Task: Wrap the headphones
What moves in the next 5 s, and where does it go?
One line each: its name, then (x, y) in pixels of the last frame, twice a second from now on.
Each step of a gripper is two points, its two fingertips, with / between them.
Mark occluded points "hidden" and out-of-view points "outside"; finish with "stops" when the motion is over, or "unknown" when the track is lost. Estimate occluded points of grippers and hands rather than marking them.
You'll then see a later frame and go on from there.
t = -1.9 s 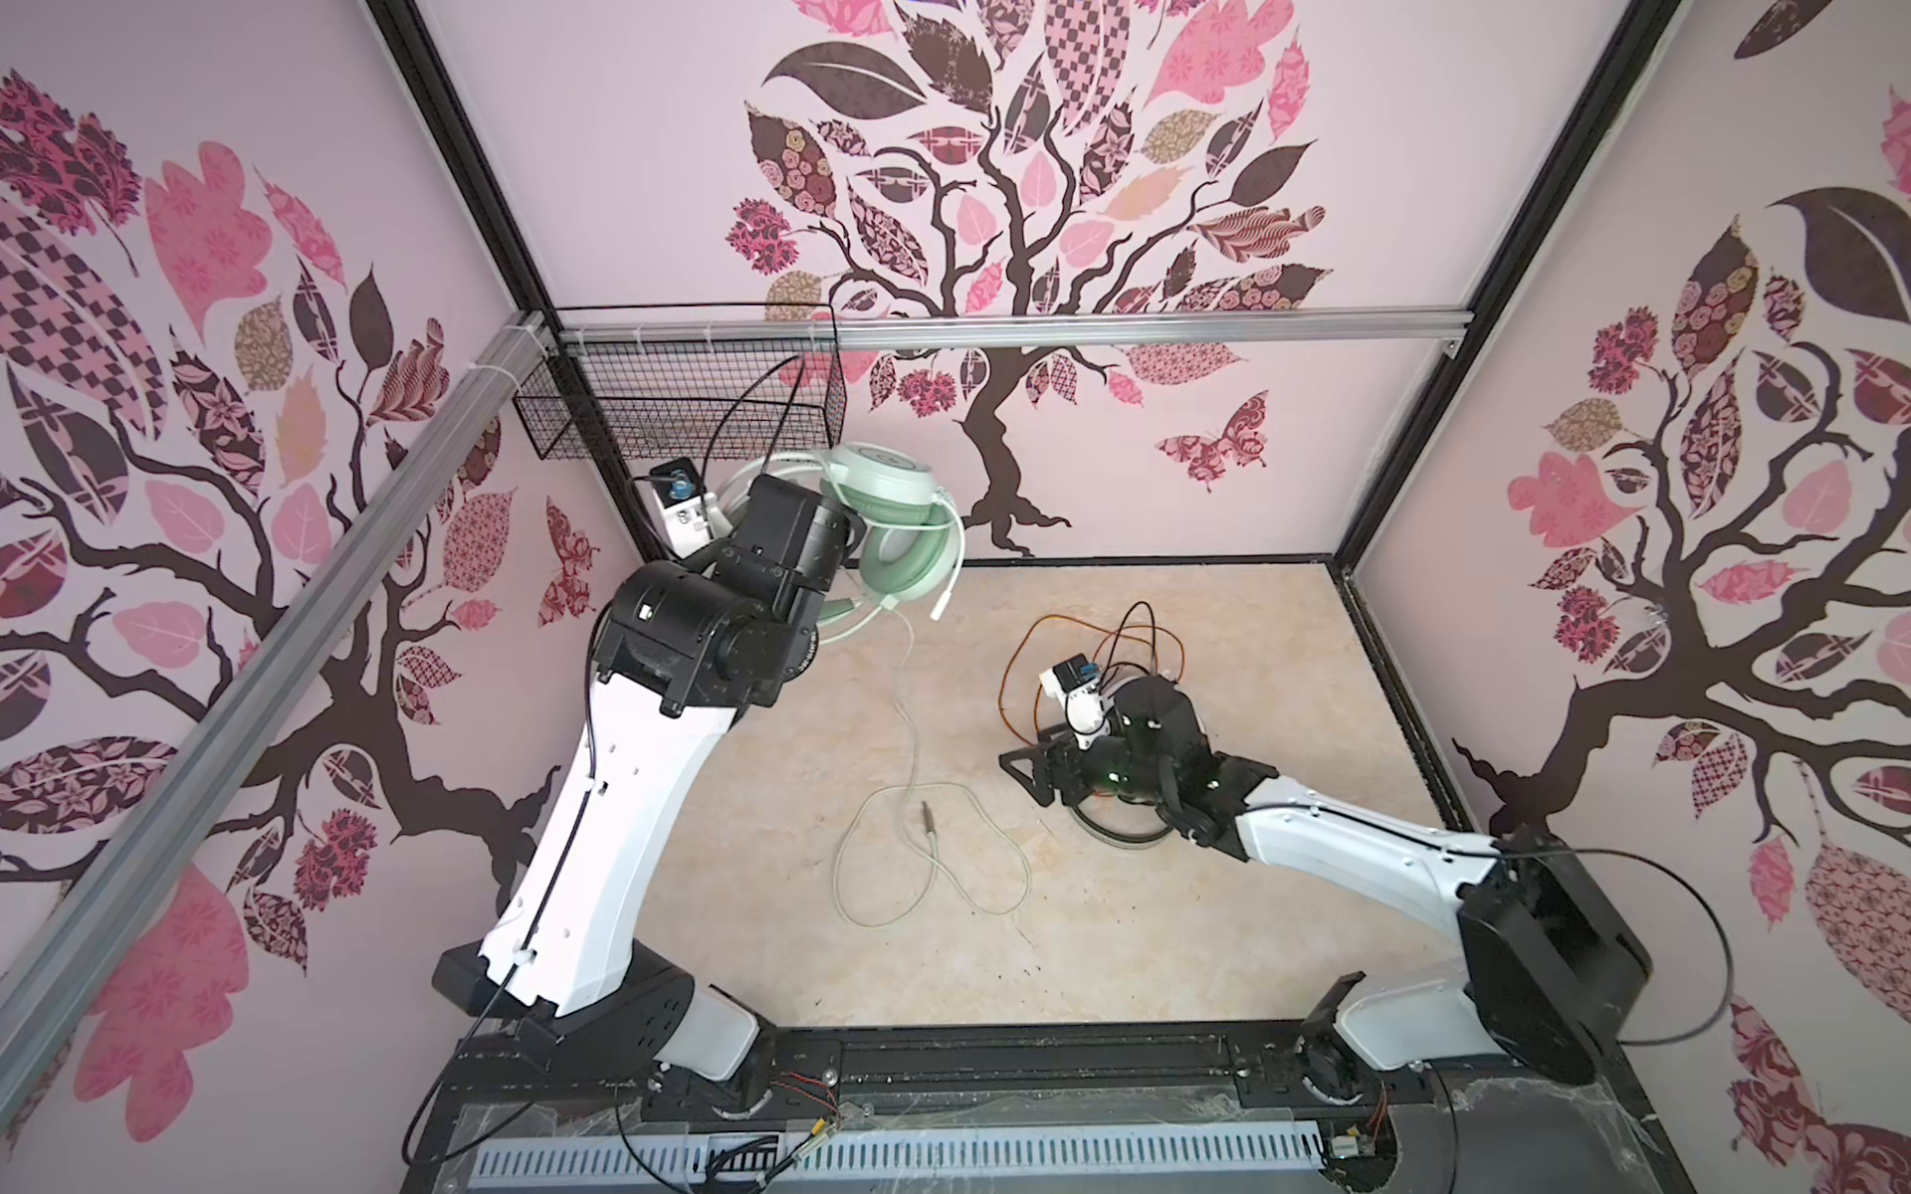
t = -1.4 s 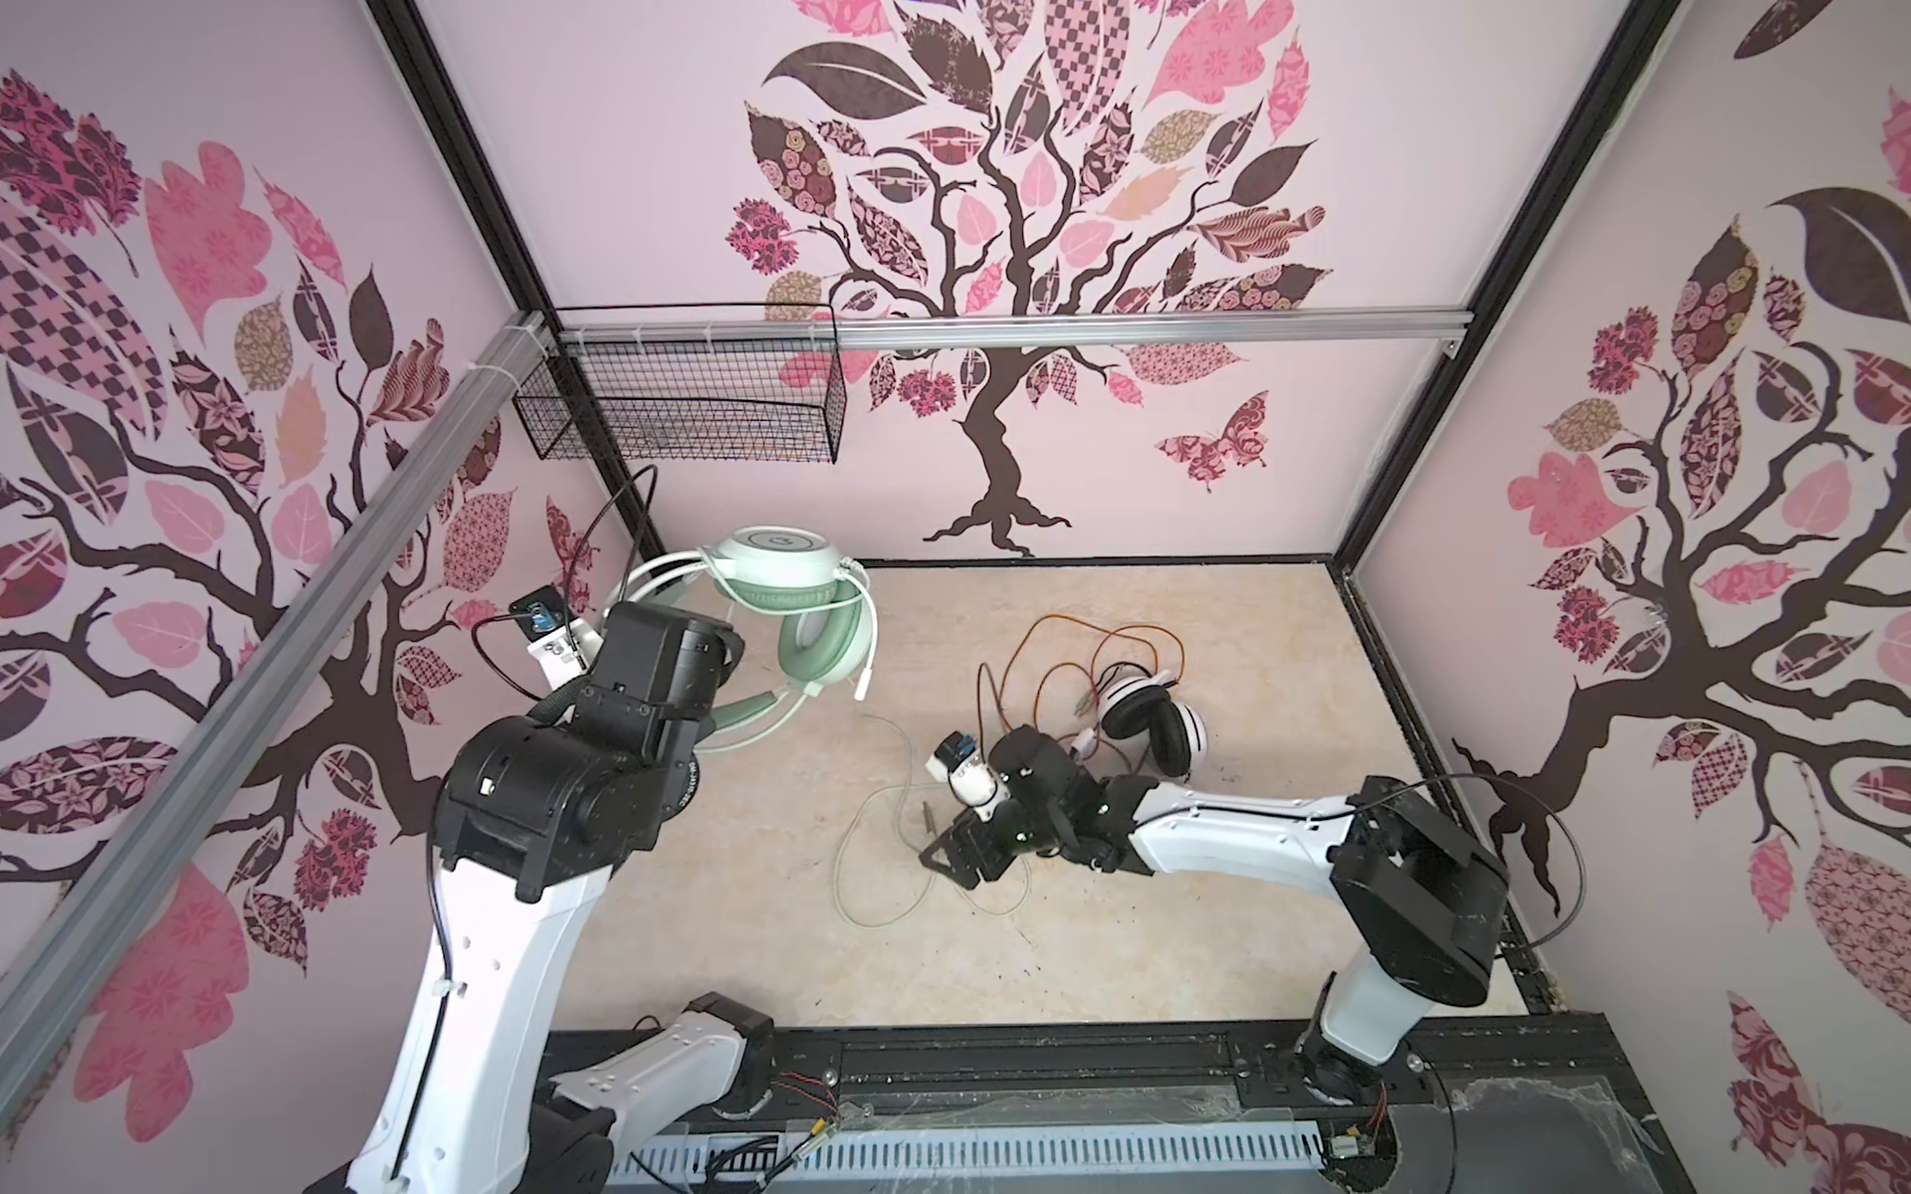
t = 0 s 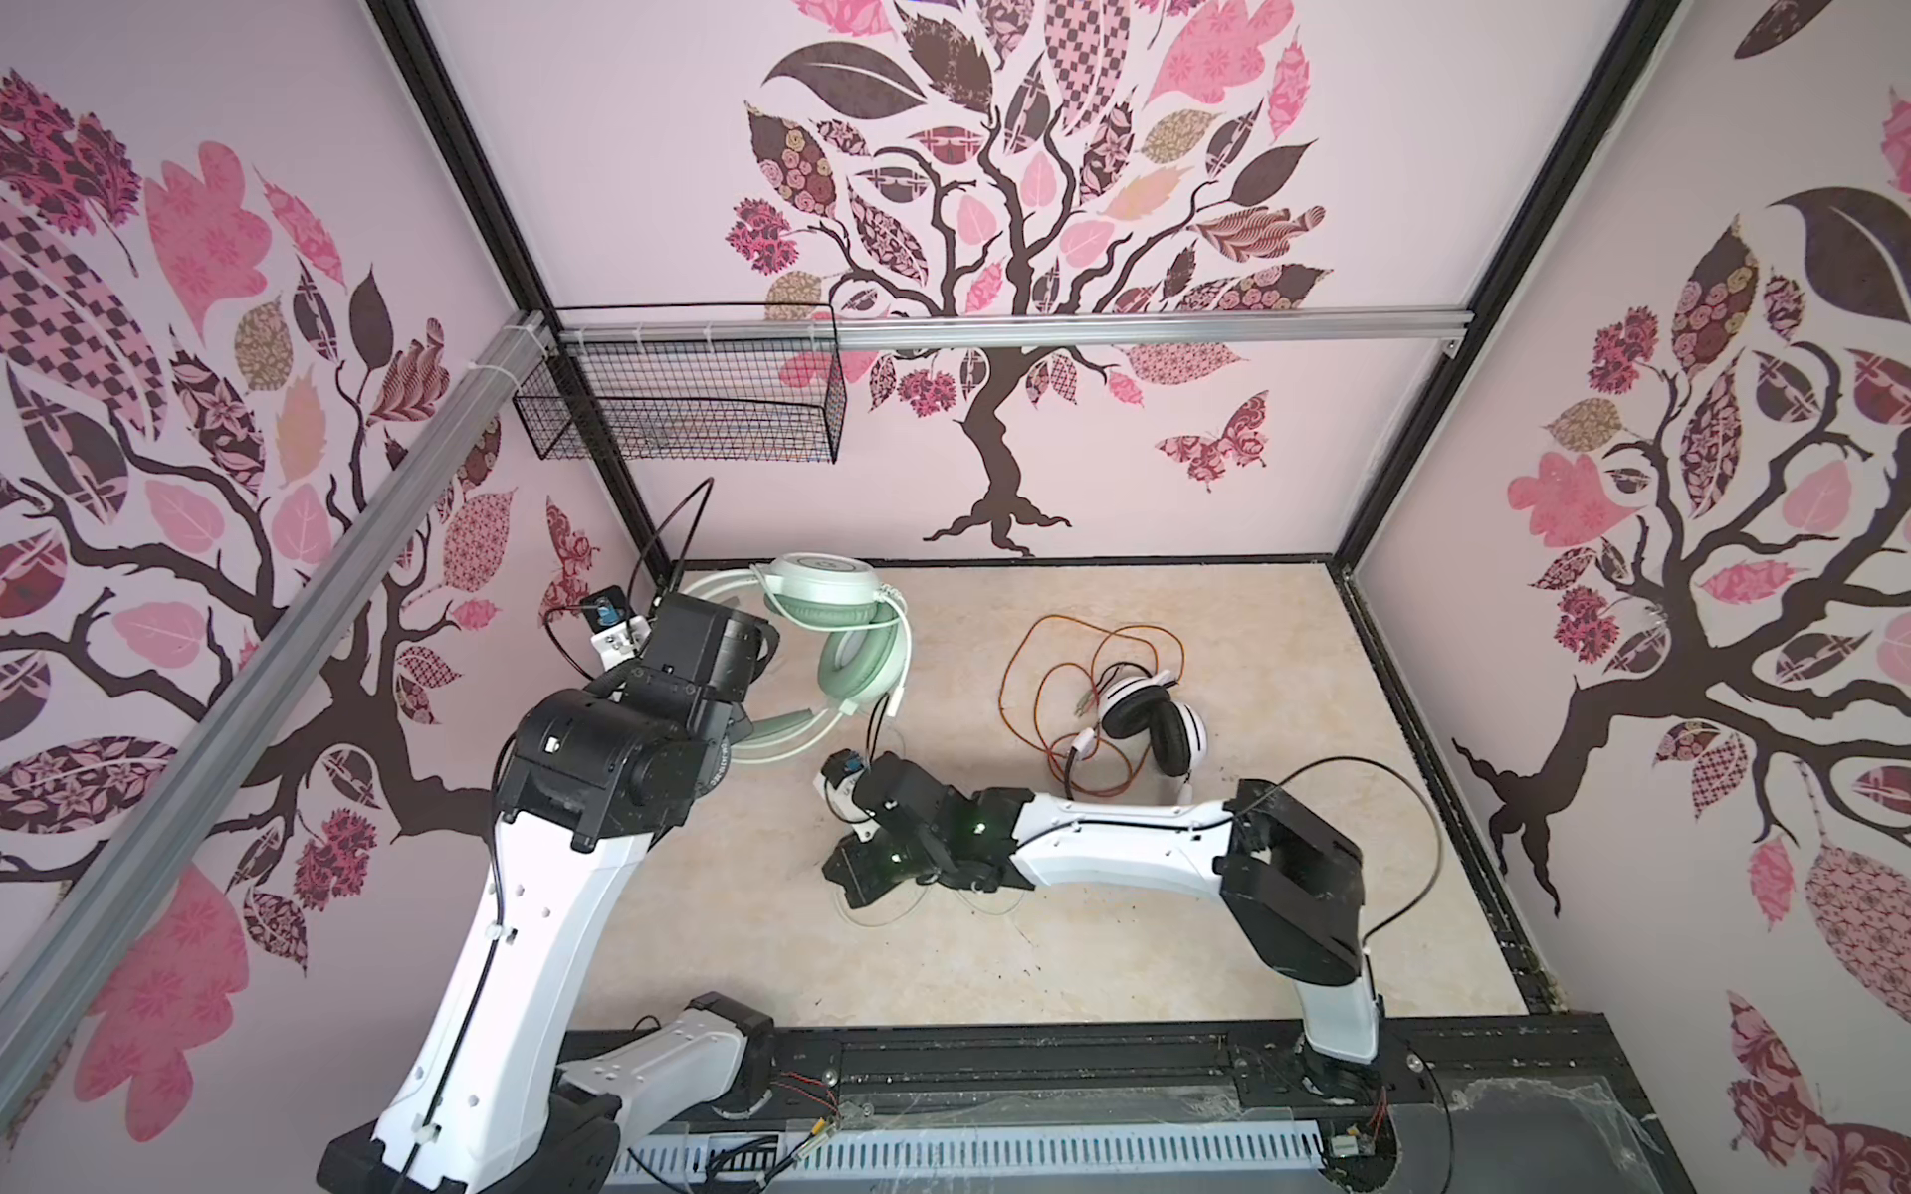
mint green headphones: (812, 645) (812, 645) (810, 649) (808, 656) (809, 662) (837, 668) (903, 655) (952, 609) (959, 579) (930, 569) (898, 567)
robot's left gripper: (670, 709)/(673, 707) (669, 709)/(673, 708) (667, 716)/(670, 715) (670, 723)/(673, 721) (666, 729)/(669, 728) (690, 735)/(693, 733) (783, 724)/(786, 723) (818, 645)/(821, 644) (819, 625)/(822, 624) (786, 615)/(790, 614) (753, 607)/(757, 606)
robot's right gripper: (824, 872)/(825, 871) (819, 902)/(820, 902) (952, 917)/(952, 917) (1028, 817)/(1029, 816) (901, 726)/(903, 726) (960, 820)/(970, 813) (913, 777)/(925, 734) (862, 698)/(879, 664) (853, 674)/(866, 657) (911, 802)/(912, 801) (975, 861)/(976, 859)

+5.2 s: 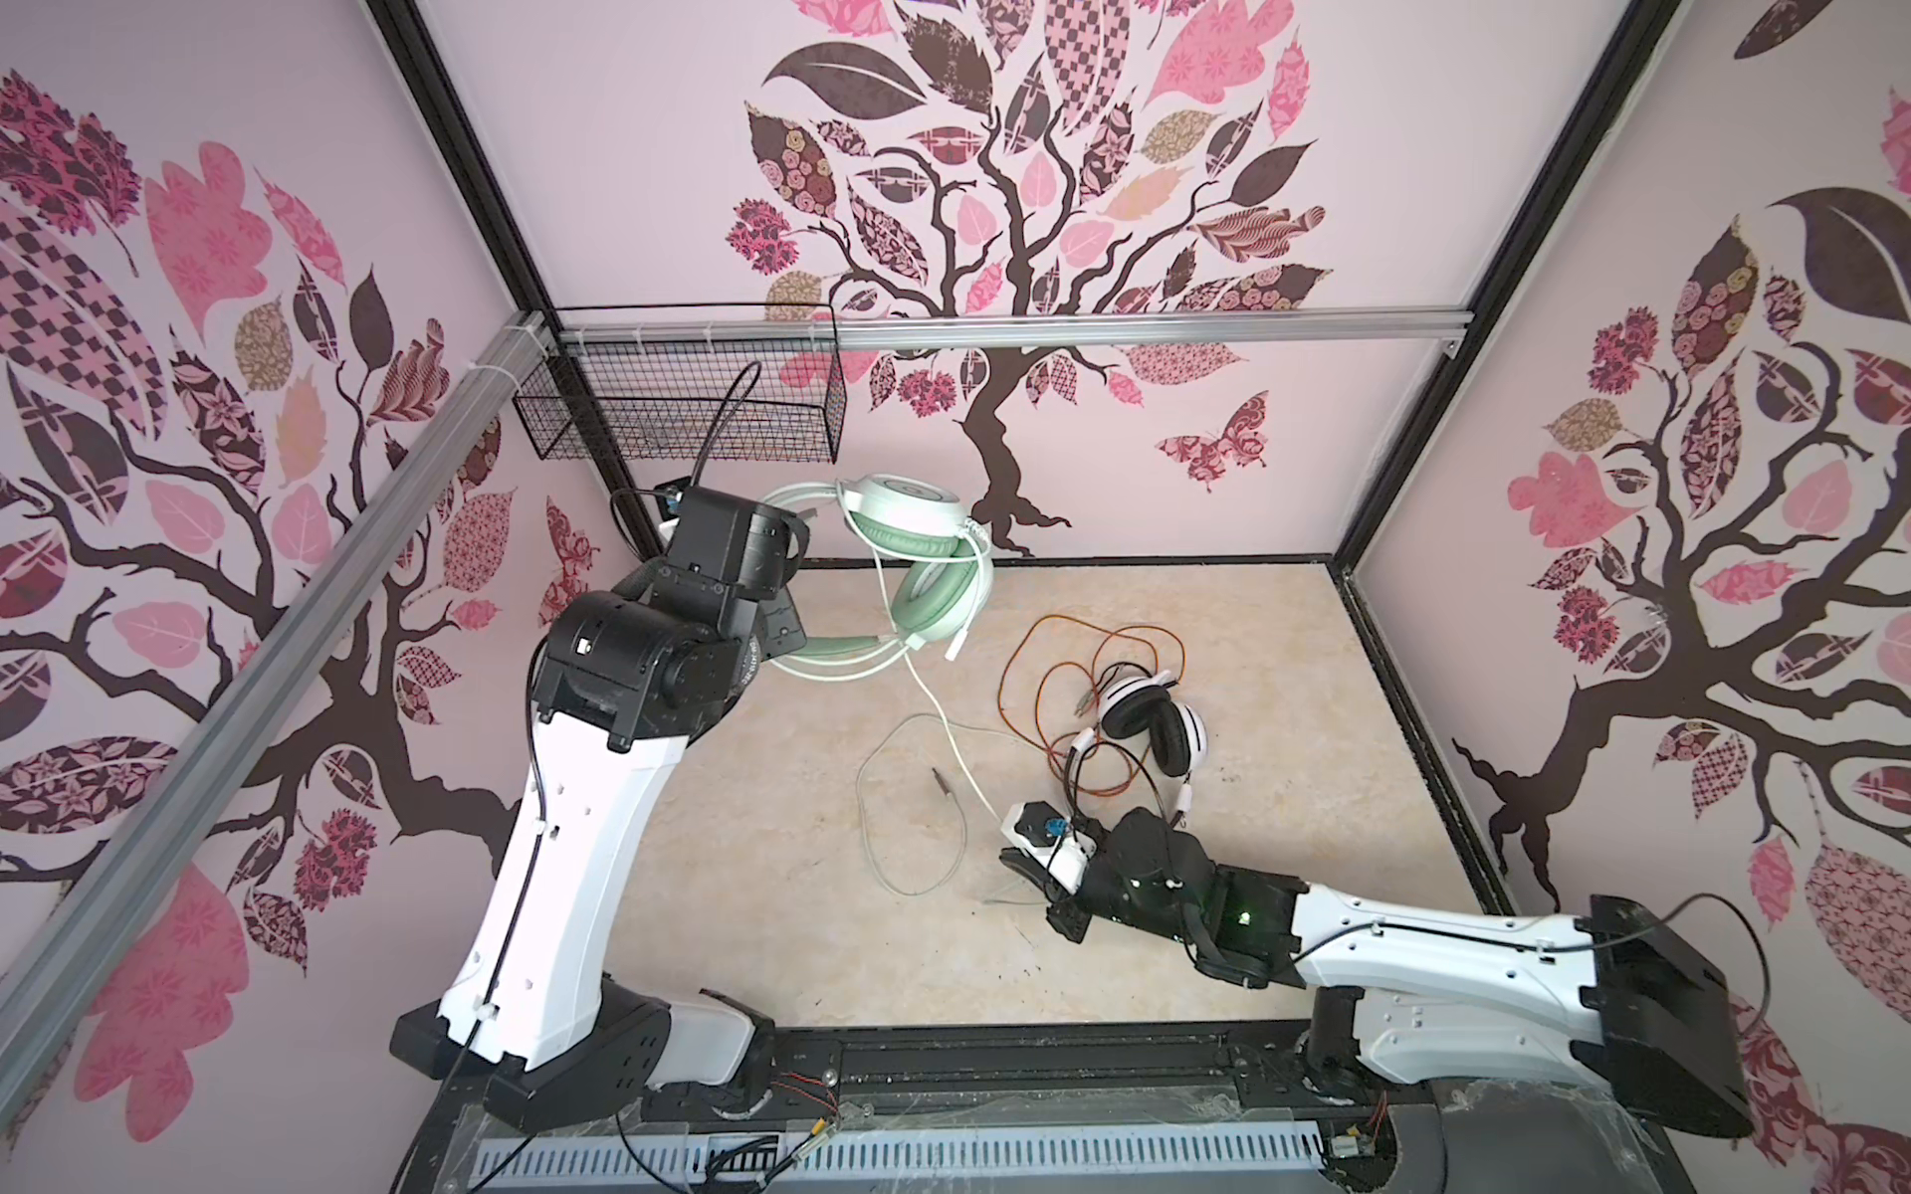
mint green headphones: (890, 570) (905, 660) (912, 733) (919, 752) (927, 770) (943, 810) (1000, 830) (1006, 845) (997, 848) (982, 780) (977, 689)
robot's left gripper: (738, 609)/(741, 608) (766, 681)/(769, 680) (784, 746)/(786, 746) (791, 757)/(794, 757) (797, 767)/(800, 767) (825, 806)/(828, 807) (890, 828)/(892, 828) (900, 841)/(903, 841) (888, 846)/(891, 846) (860, 757)/(863, 757) (852, 693)/(855, 693)
robot's right gripper: (1001, 860)/(1003, 858) (1008, 828)/(1010, 826) (980, 762)/(981, 759) (949, 798)/(950, 795) (952, 756)/(953, 753) (979, 707)/(980, 705) (960, 690)/(961, 682) (959, 710)/(959, 708) (967, 699)/(968, 697) (1011, 839)/(1024, 771) (1072, 768)/(1119, 744)

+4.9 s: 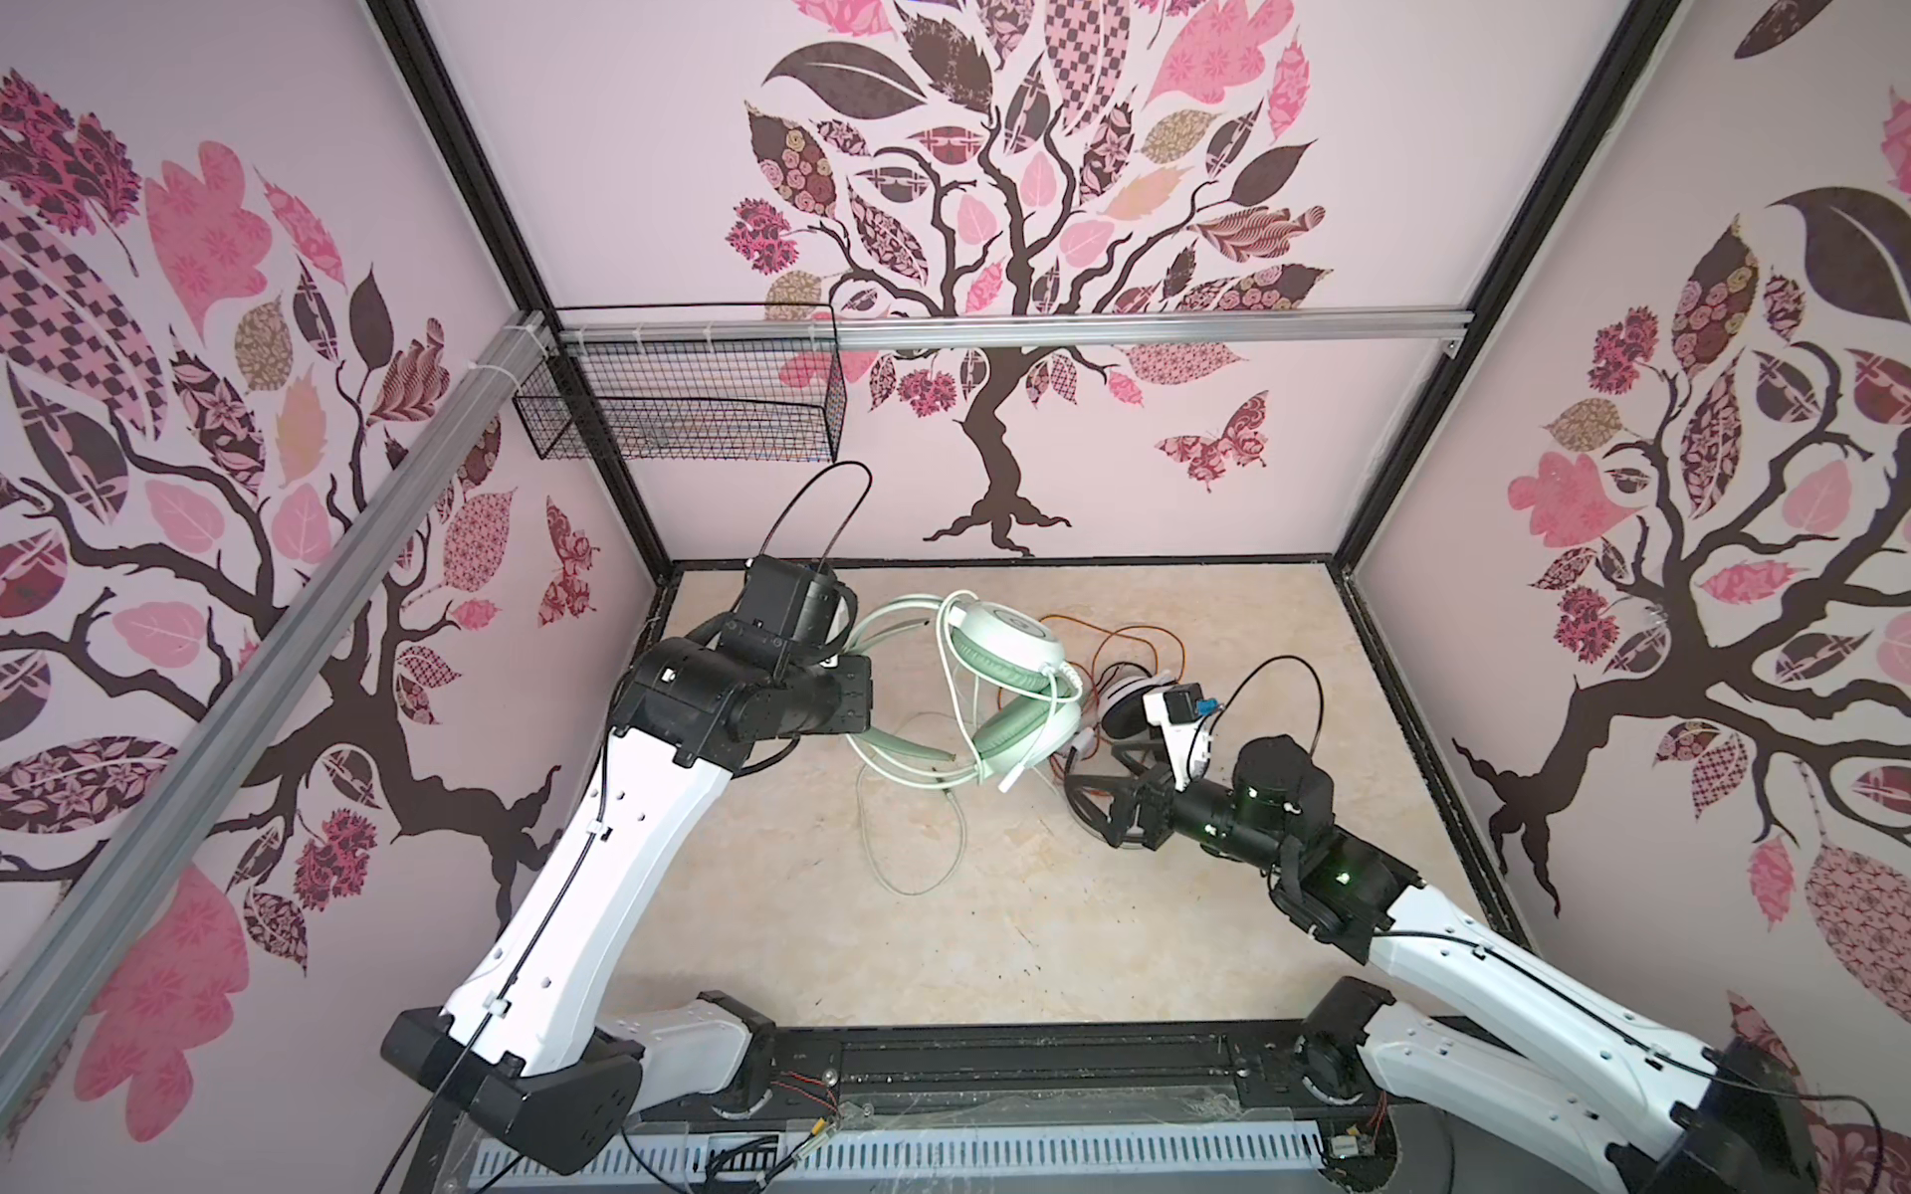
mint green headphones: (976, 690) (980, 686) (984, 678) (978, 635) (938, 608) (875, 598) (848, 596) (852, 597) (857, 588) (865, 578) (896, 648)
robot's left gripper: (851, 694)/(853, 694) (856, 692)/(859, 692) (864, 690)/(867, 690) (849, 646)/(852, 646) (790, 613)/(792, 613) (711, 642)/(714, 641) (721, 643)/(724, 642) (725, 643)/(728, 642) (731, 643)/(734, 642) (750, 626)/(752, 625) (748, 666)/(751, 665)
robot's right gripper: (1067, 780)/(1111, 748) (1086, 769)/(1138, 743) (1070, 773)/(1123, 743) (1048, 783)/(1100, 753) (1032, 794)/(1083, 774) (981, 731)/(1023, 715) (977, 715)/(1009, 700) (984, 690)/(996, 681) (1017, 793)/(1018, 792) (1031, 860)/(1032, 858) (1033, 849)/(1035, 846)

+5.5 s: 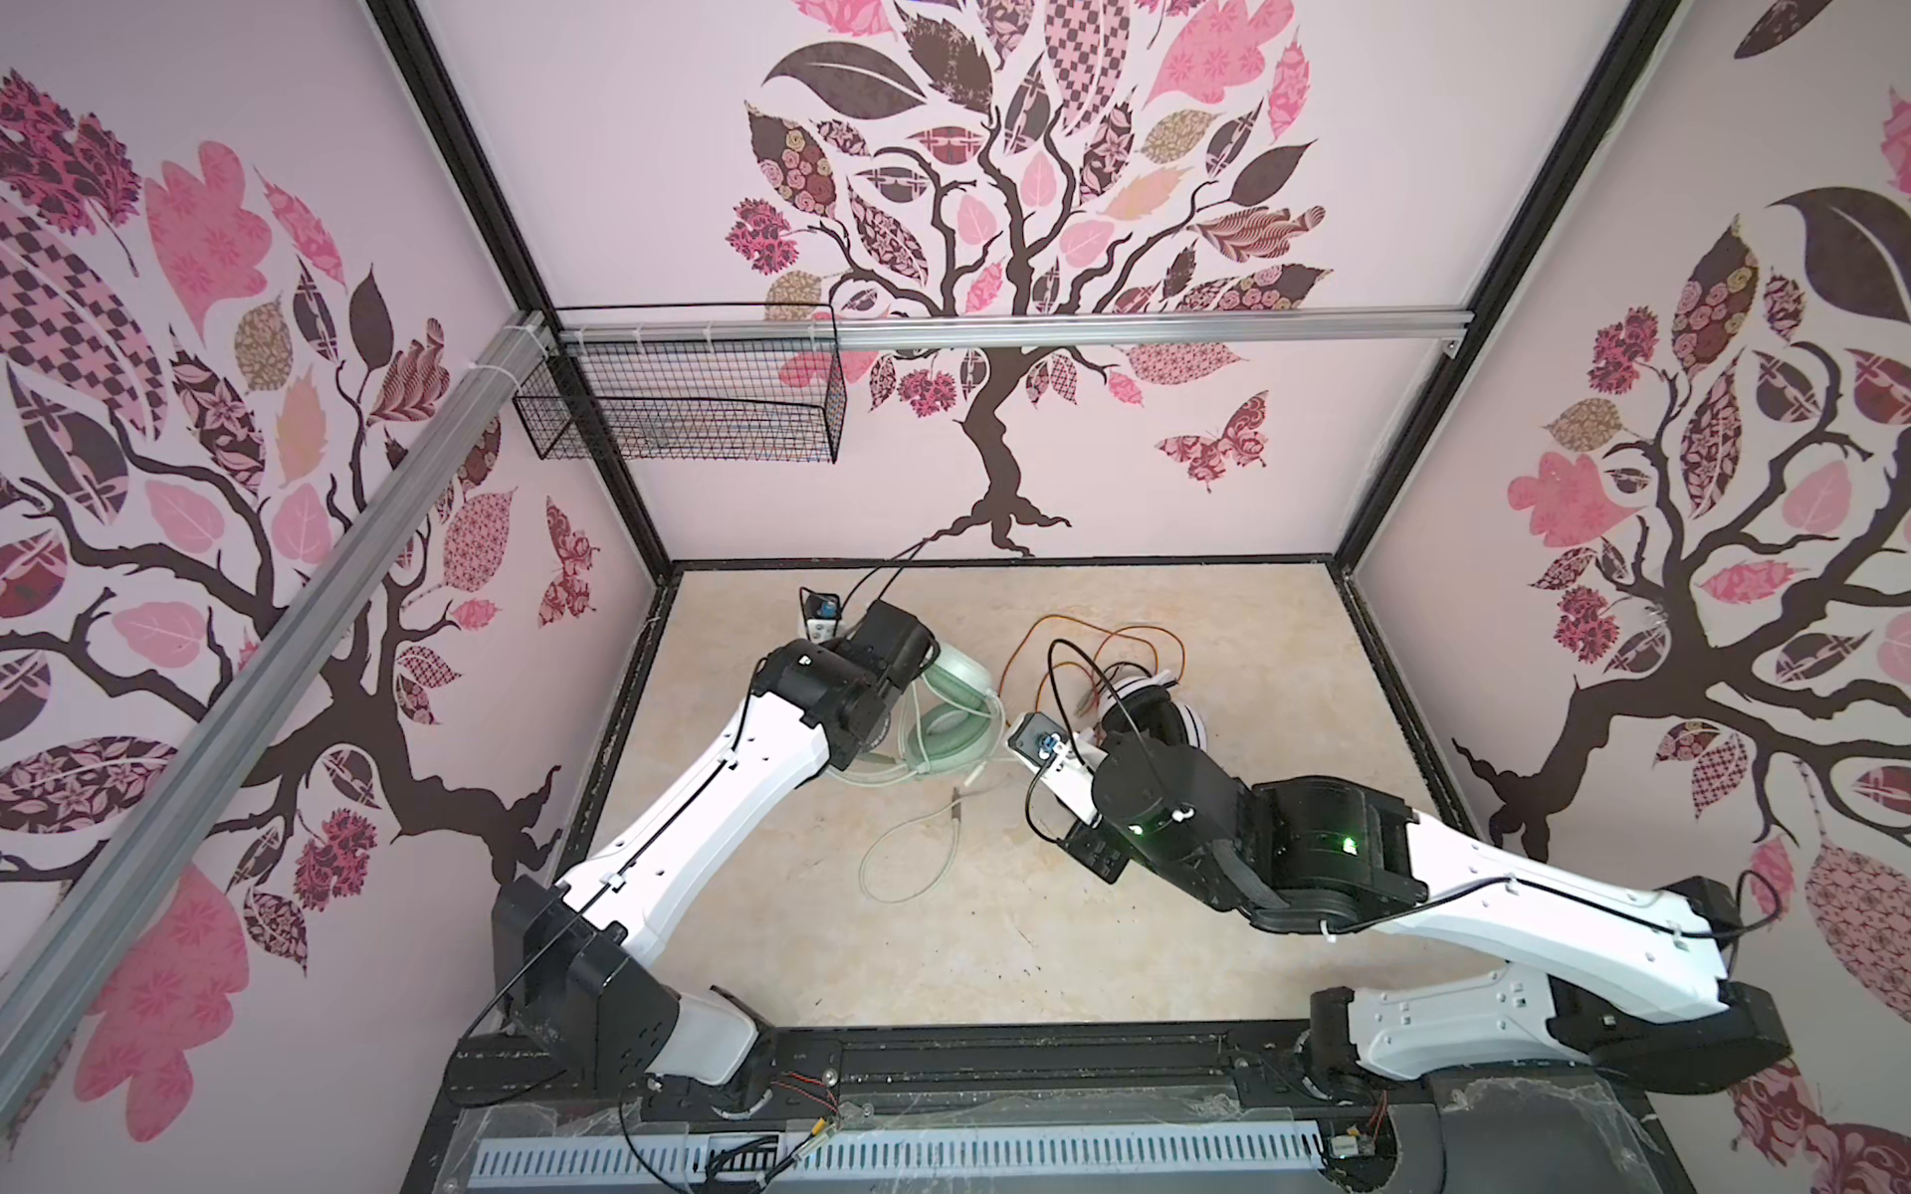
mint green headphones: (926, 713) (959, 806) (997, 848) (977, 785) (957, 722) (938, 660) stops
robot's left gripper: (796, 706)/(799, 706) (843, 769)/(846, 770) (878, 808)/(880, 809) (875, 794)/(877, 795) (821, 684)/(824, 684) (802, 669)/(805, 669) (797, 666)/(800, 666) (797, 666)/(801, 666) (797, 668)/(800, 668) (809, 653)/(812, 652) (809, 676)/(812, 676)
robot's right gripper: (1045, 773)/(1047, 770) (1048, 725)/(1049, 723) (1035, 698)/(1037, 695) (1021, 765)/(1049, 725) (1018, 826)/(1059, 776) (939, 814)/(972, 804) (896, 762)/(915, 761) (896, 793)/(906, 793) (953, 831)/(954, 831) (992, 918)/(993, 917) (1014, 884)/(1015, 882)

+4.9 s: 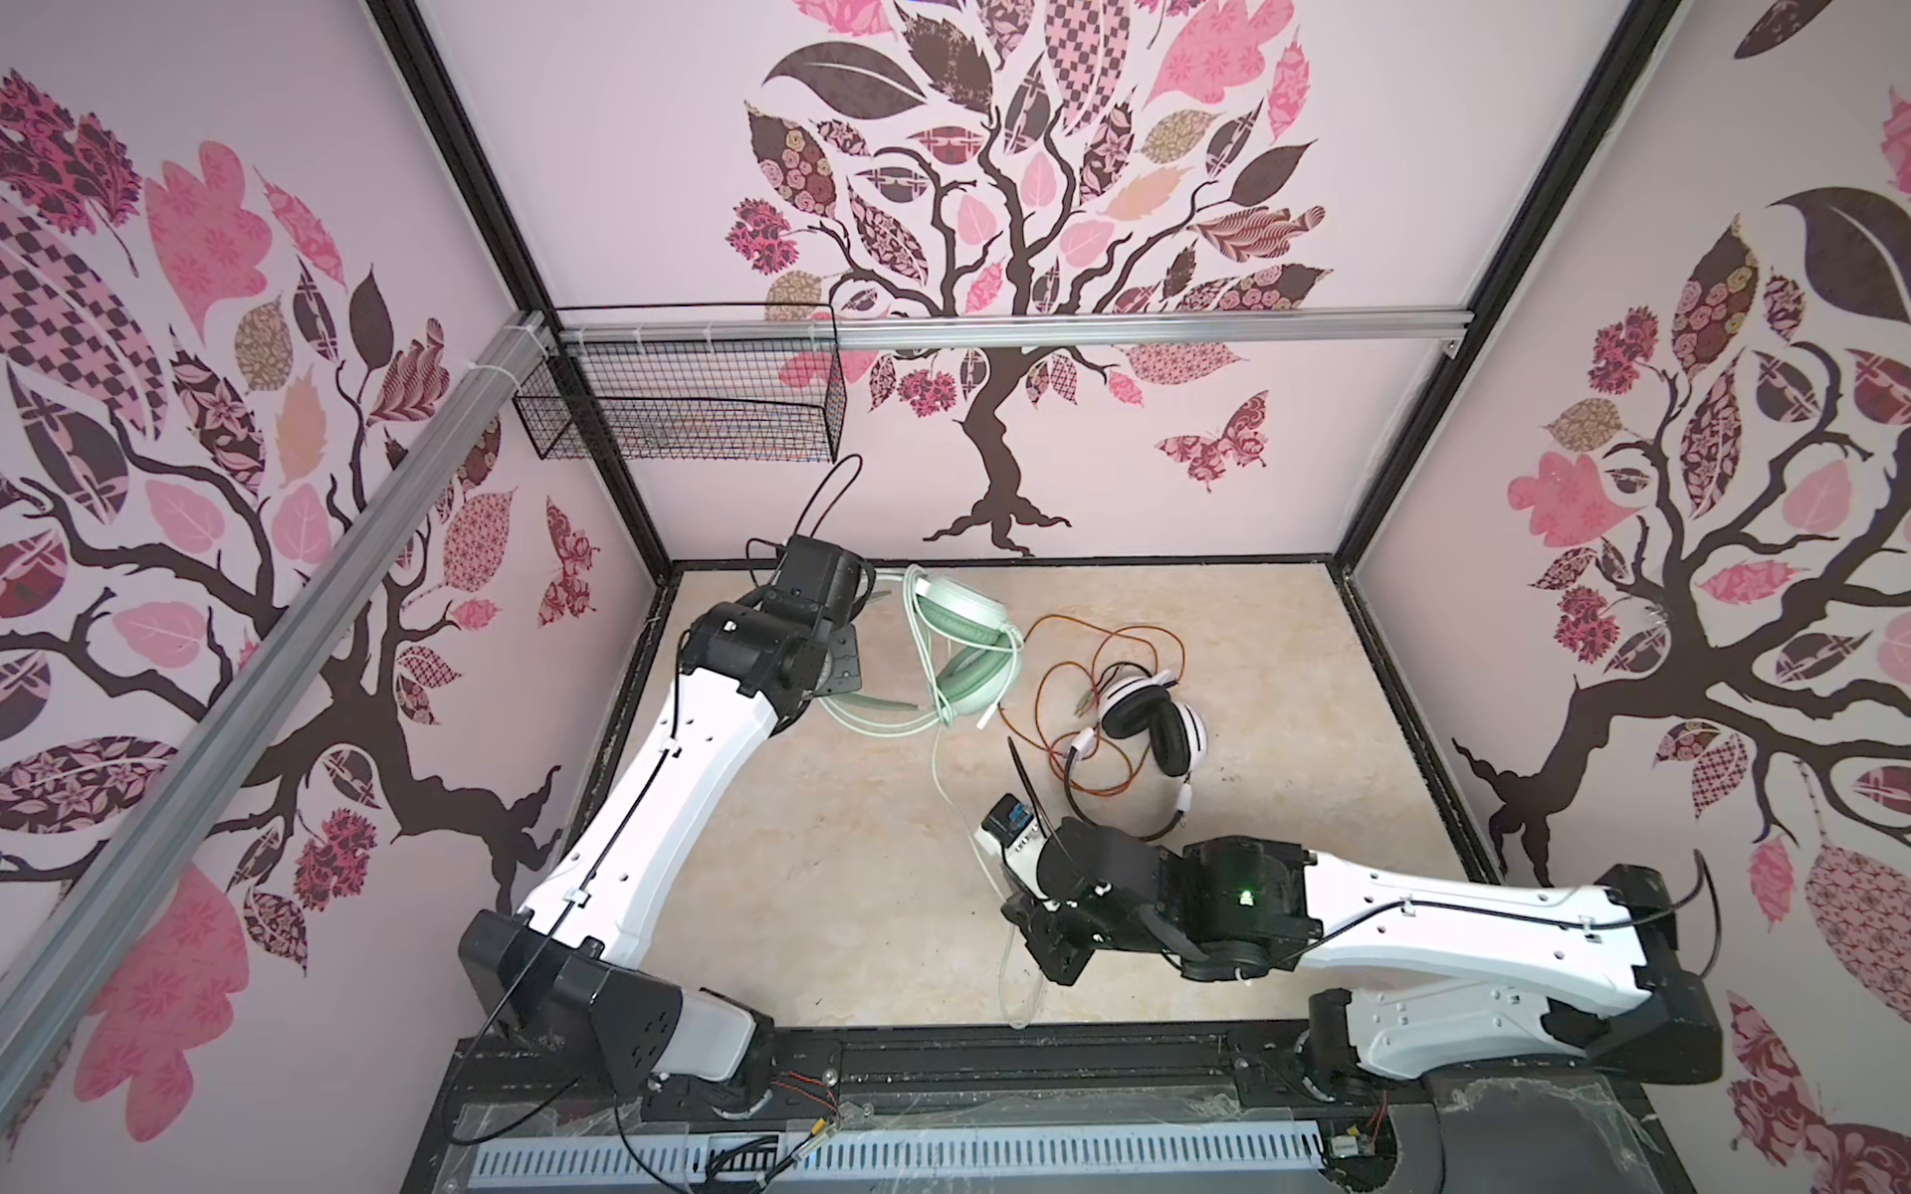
mint green headphones: (932, 648) (937, 722) (965, 788) (987, 823) (992, 814) (996, 805) (981, 703) (952, 683) (951, 663) (956, 656) (958, 729)
robot's left gripper: (809, 662)/(812, 662) (815, 727)/(818, 727) (848, 774)/(850, 774) (889, 821)/(892, 822) (884, 825)/(887, 826) (883, 814)/(885, 814) (856, 709)/(858, 709) (834, 722)/(837, 721) (833, 698)/(836, 697) (835, 691)/(838, 690) (837, 764)/(840, 764)
robot's right gripper: (1006, 909)/(1007, 908) (1033, 786)/(1035, 784) (1048, 700)/(1049, 698) (994, 687)/(994, 685) (1030, 671)/(1071, 624) (1076, 798)/(1118, 758) (1070, 829)/(1091, 793) (1080, 851)/(1081, 819) (1019, 819)/(1039, 774) (994, 753)/(1019, 731) (1036, 645)/(1069, 606)

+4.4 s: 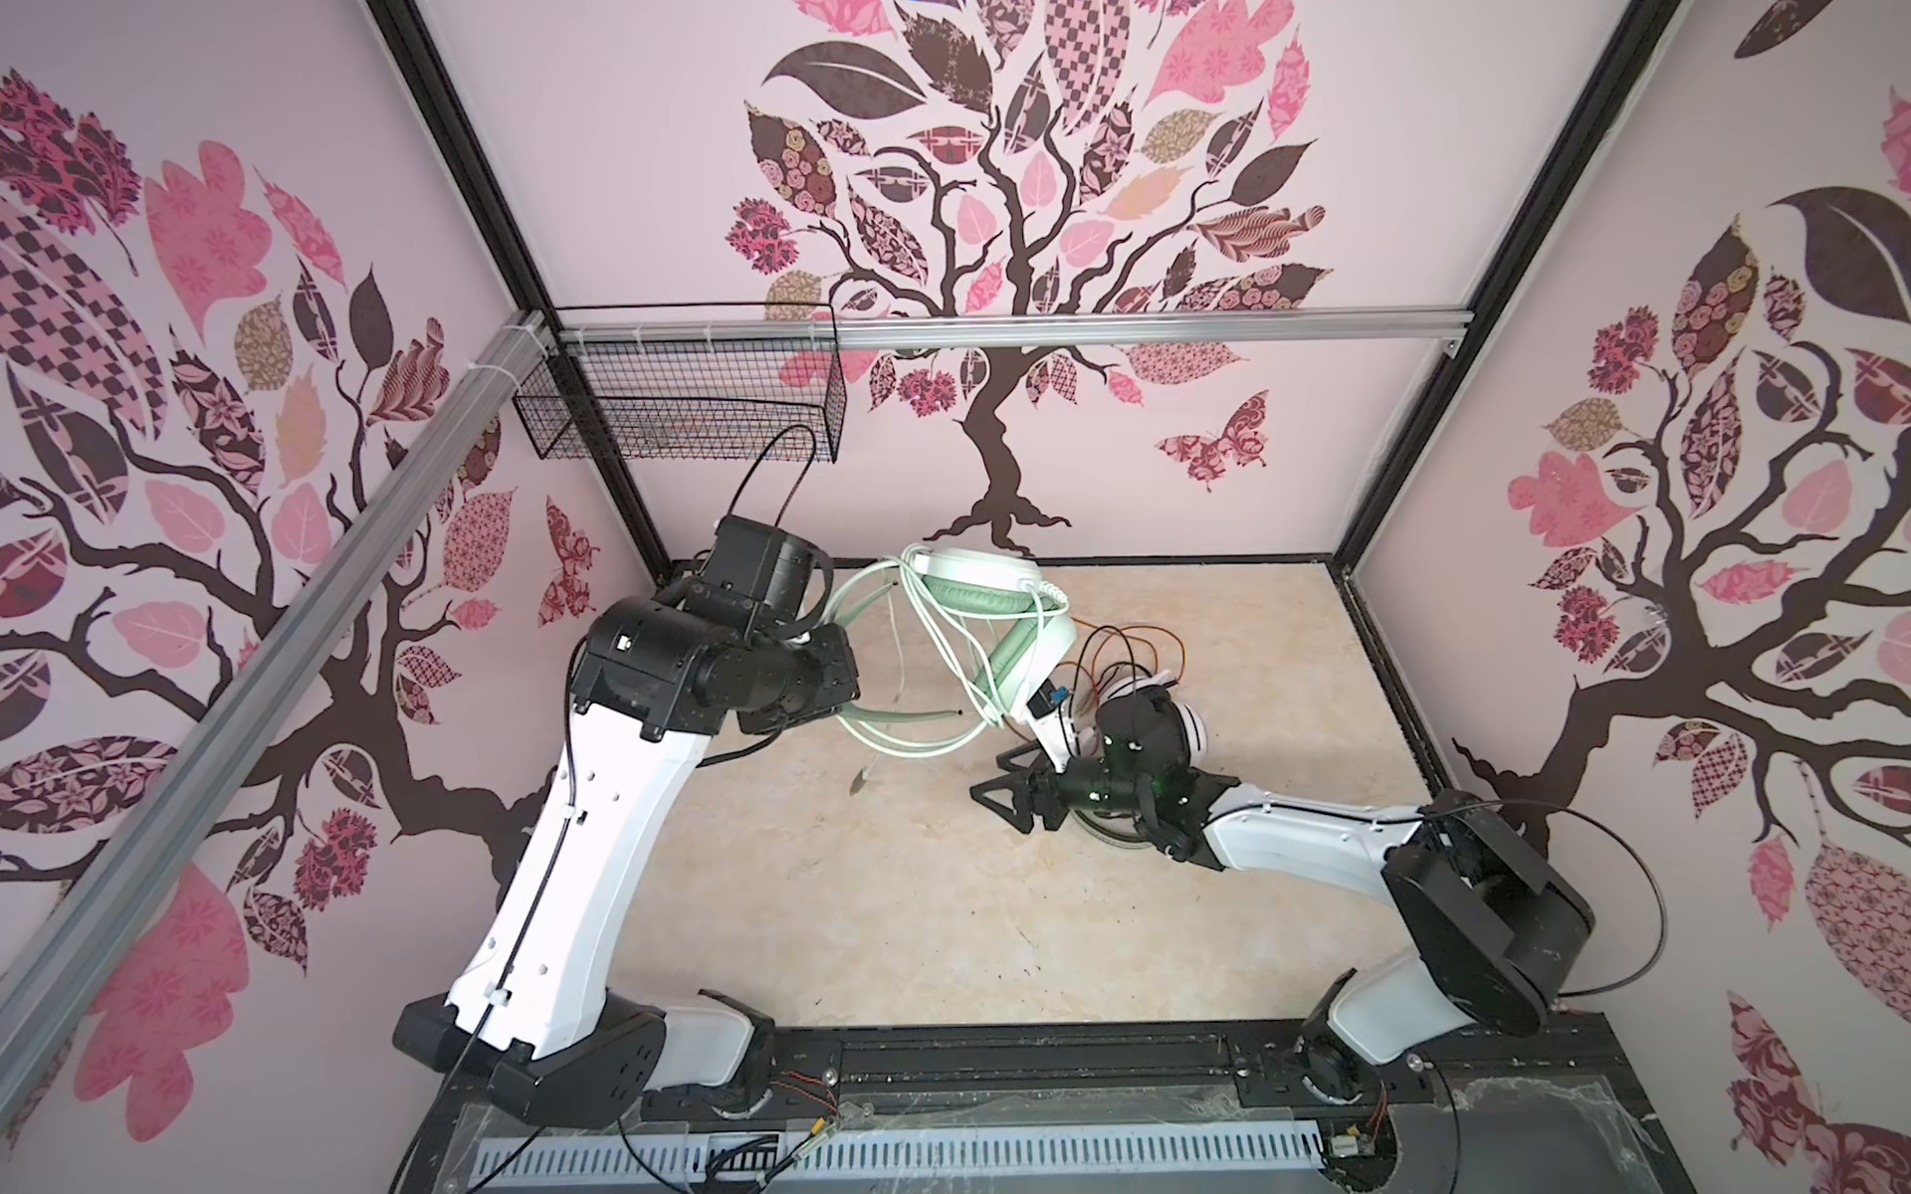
mint green headphones: (955, 642) (957, 715) (956, 771) (941, 758) (938, 755) (938, 755) (938, 755) (938, 750) (943, 757) stops
robot's left gripper: (839, 688)/(842, 687) (837, 757)/(840, 757) (832, 764)/(835, 765) (819, 755)/(822, 755) (815, 753)/(818, 753) (816, 753)/(819, 753) (820, 755)/(823, 755) (821, 749)/(824, 749) (832, 755)/(835, 755) (837, 761)/(839, 760) (832, 775)/(835, 776)
robot's right gripper: (974, 789)/(999, 759) (1071, 631)/(1105, 603) (990, 735)/(1013, 704) (936, 776)/(964, 754) (940, 772)/(958, 761) (926, 777)/(928, 776) (904, 805)/(906, 804) (896, 839)/(898, 838) (894, 788)/(896, 787) (924, 739)/(936, 731) (997, 654)/(1028, 643)

